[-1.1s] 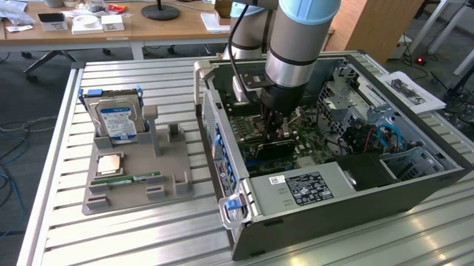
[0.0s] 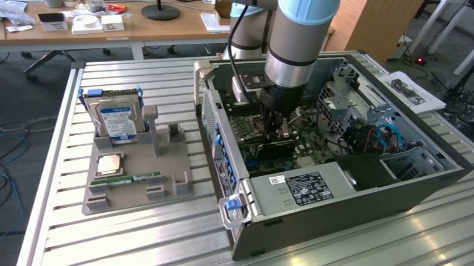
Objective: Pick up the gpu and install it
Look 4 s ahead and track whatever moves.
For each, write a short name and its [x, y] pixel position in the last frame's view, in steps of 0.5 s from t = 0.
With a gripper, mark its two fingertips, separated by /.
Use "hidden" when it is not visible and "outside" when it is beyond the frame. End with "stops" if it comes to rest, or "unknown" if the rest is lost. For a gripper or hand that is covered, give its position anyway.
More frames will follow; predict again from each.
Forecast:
robot gripper: [268, 143]/[267, 140] [268, 143]/[267, 140] [268, 143]/[267, 140] [268, 143]/[267, 140] [268, 142]/[268, 139] [270, 137]/[269, 134] [271, 134]/[270, 131] stops

